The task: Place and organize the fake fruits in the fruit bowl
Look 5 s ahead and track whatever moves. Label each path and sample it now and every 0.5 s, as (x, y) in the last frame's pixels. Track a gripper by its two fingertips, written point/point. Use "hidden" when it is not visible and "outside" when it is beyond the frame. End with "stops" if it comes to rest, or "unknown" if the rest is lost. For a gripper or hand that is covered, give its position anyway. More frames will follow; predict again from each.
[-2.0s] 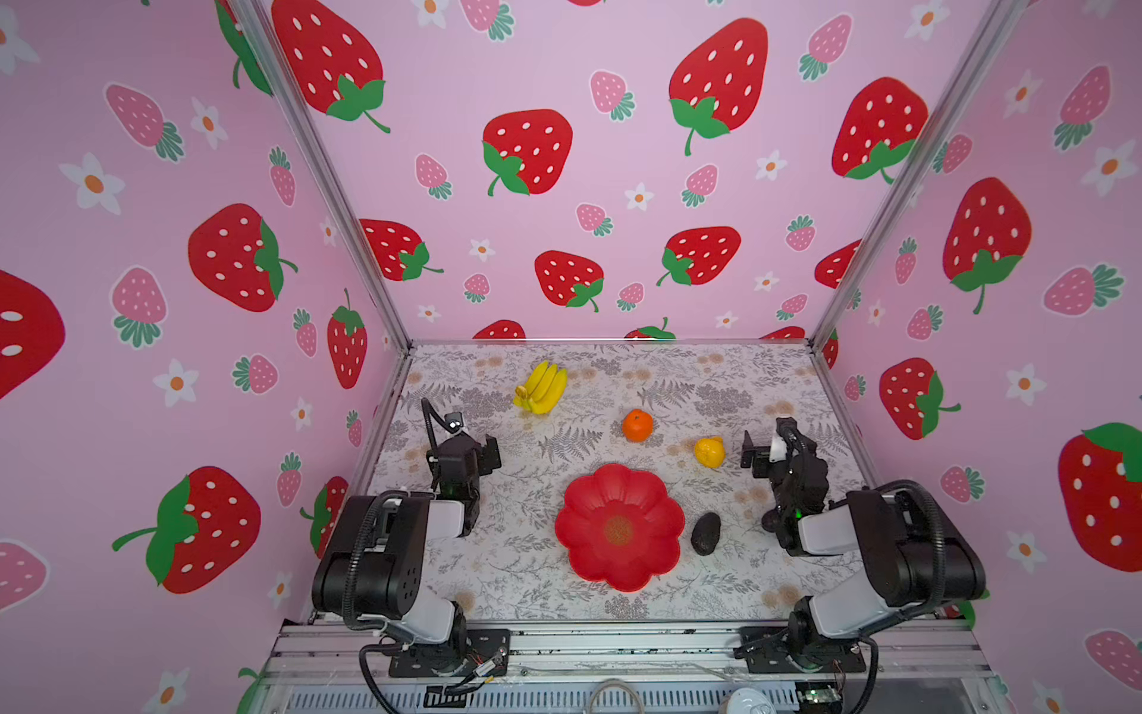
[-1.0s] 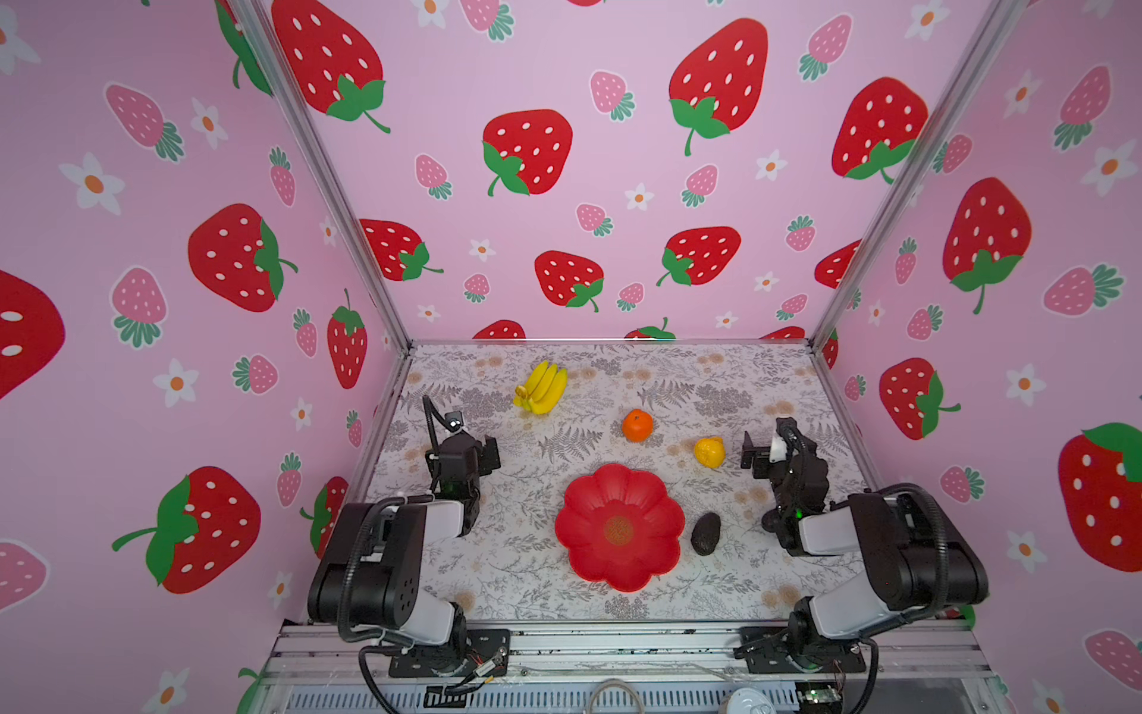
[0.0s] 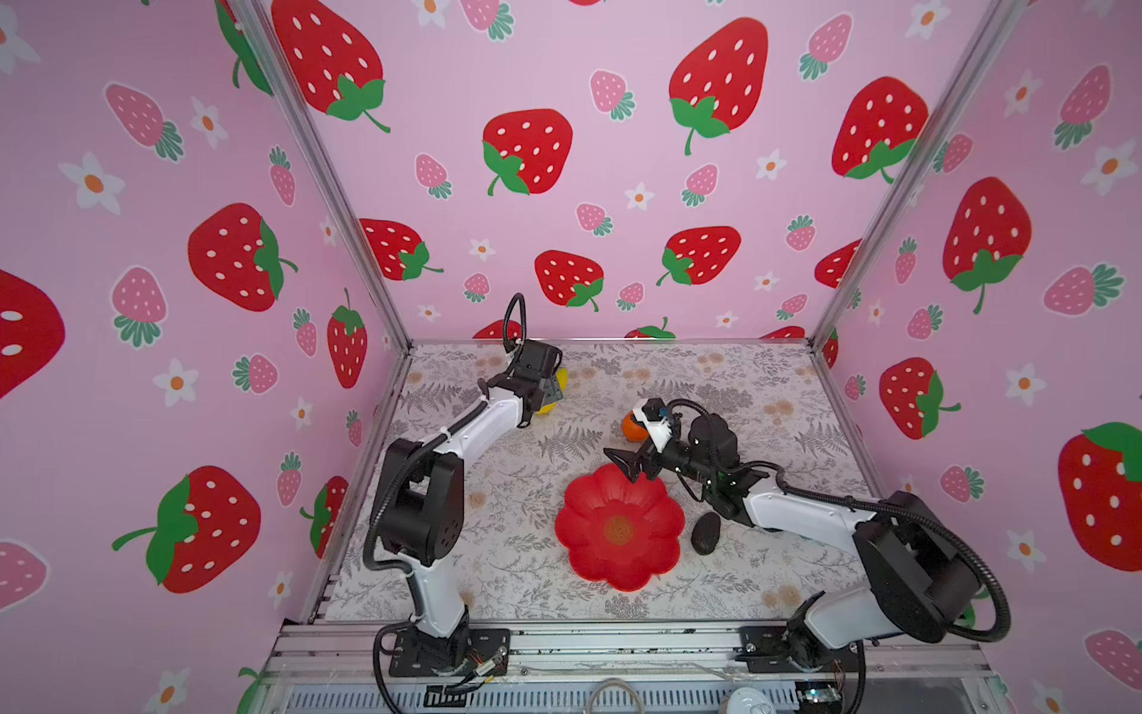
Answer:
yellow banana bunch: (542, 387) (543, 388) (545, 391) (553, 410) (586, 469) (608, 529) (616, 537) stops
round orange: (637, 425) (637, 425) (637, 425) (637, 425) (637, 425) (637, 425) (637, 425) (637, 425) (635, 425) (640, 432) (630, 476)
left gripper: (523, 394)/(555, 398) (517, 398)/(541, 405) (513, 400)/(524, 407) (517, 418)/(525, 426) (549, 464)/(552, 474) (573, 506)/(571, 518) (585, 507)/(576, 528) (585, 473)/(616, 487) (582, 478)/(612, 494) (573, 481)/(602, 497) (569, 487)/(598, 503)
right gripper: (603, 452)/(628, 436) (606, 457)/(630, 441) (606, 463)/(630, 447) (617, 474)/(643, 458) (642, 475)/(672, 463) (656, 484)/(689, 473) (651, 459)/(683, 450) (625, 432)/(651, 420) (625, 432)/(646, 416) (632, 441)/(655, 428) (625, 487)/(646, 469)

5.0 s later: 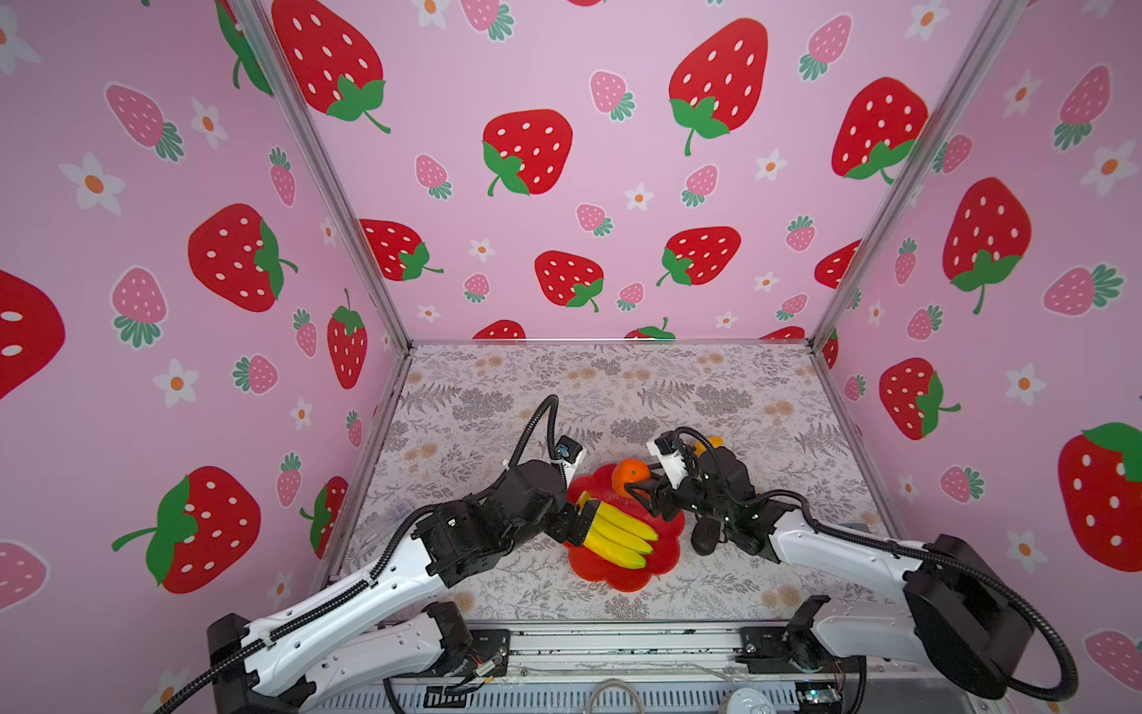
round orange: (630, 477) (624, 488) (614, 496) stops
yellow pear: (708, 452) (708, 452) (708, 452) hidden (708, 452) (696, 448) (676, 460) (658, 486) (649, 498) (647, 504) (646, 507)
left gripper: (569, 487)/(598, 503) (569, 490)/(598, 505) (567, 494)/(596, 509) (583, 498)/(613, 514) (598, 495)/(626, 514) (599, 491)/(627, 511) (595, 487)/(625, 505) (593, 486)/(623, 503) (592, 487)/(621, 507) (596, 495)/(623, 516) (599, 502)/(625, 524)
right gripper: (625, 487)/(646, 469) (619, 499)/(638, 480) (610, 496)/(633, 477) (635, 464)/(666, 454) (681, 454)/(713, 448) (682, 455)/(713, 446) (667, 475)/(694, 462) (650, 504)/(675, 487) (642, 512)/(669, 494) (670, 515)/(703, 507) (690, 525)/(722, 523)

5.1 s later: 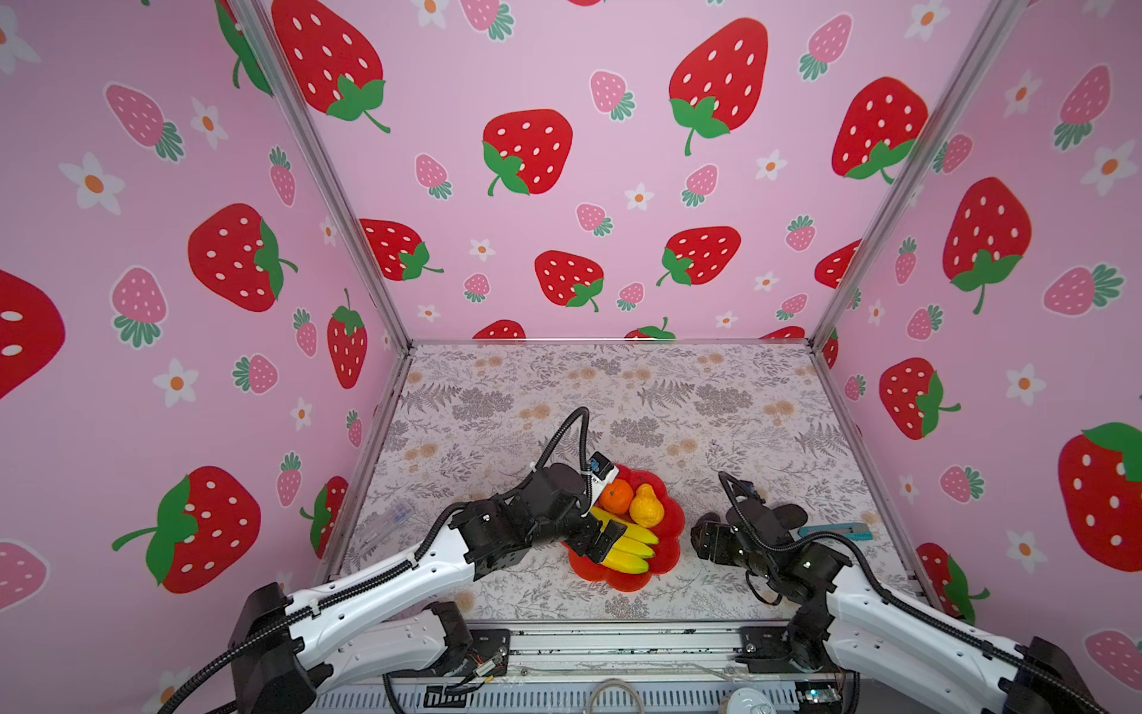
dark avocado: (707, 532) (701, 511) (672, 524) stops
dark avocado: (783, 518) (783, 518) (783, 518) (783, 518) hidden hidden (783, 518) (783, 518) (782, 516) (719, 495) (639, 497)
left gripper: (600, 503)/(625, 527) (595, 502)/(622, 524) (591, 500)/(617, 521) (595, 506)/(621, 529) (608, 511)/(631, 536) (622, 512)/(643, 539) (628, 509)/(649, 537) (626, 505)/(648, 534) (619, 498)/(644, 525) (573, 494)/(601, 511) (529, 492)/(562, 503)
right gripper: (692, 532)/(721, 528) (689, 517)/(716, 513) (664, 538)/(687, 525) (664, 541)/(687, 527) (692, 525)/(720, 520) (733, 509)/(763, 503) (755, 513)/(780, 492) (764, 521)/(785, 500) (771, 525)/(790, 505) (710, 506)/(732, 491) (632, 509)/(652, 492)

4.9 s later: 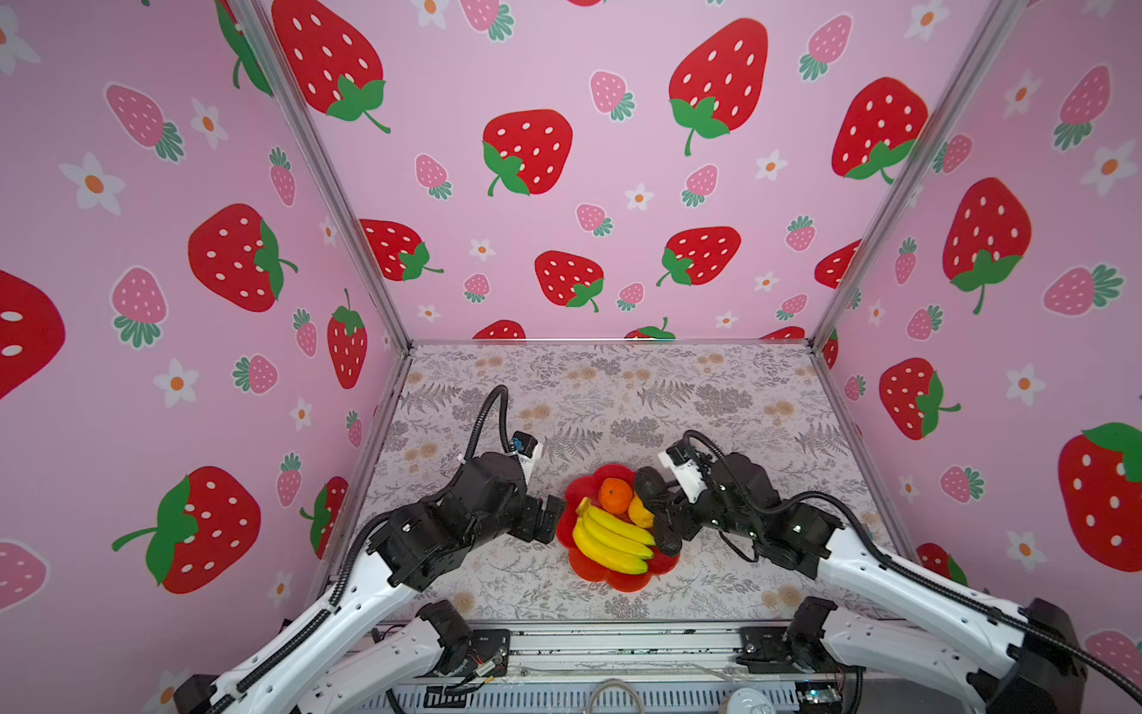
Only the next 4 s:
dark avocado: (651, 489) (605, 518) (596, 541) (598, 557) stops
left gripper: (532, 489)/(564, 500) (523, 500)/(557, 511) (523, 502)/(557, 512) (525, 500)/(558, 511) (522, 494)/(555, 502) (505, 455)/(540, 458) (481, 432)/(517, 434) (468, 437)/(503, 438) (457, 434)/(493, 434)
right gripper: (644, 502)/(666, 486) (600, 530)/(616, 509) (591, 553)/(603, 530) (595, 569)/(607, 545) (608, 554)/(622, 529) (677, 456)/(708, 447) (753, 429)/(788, 432) stops

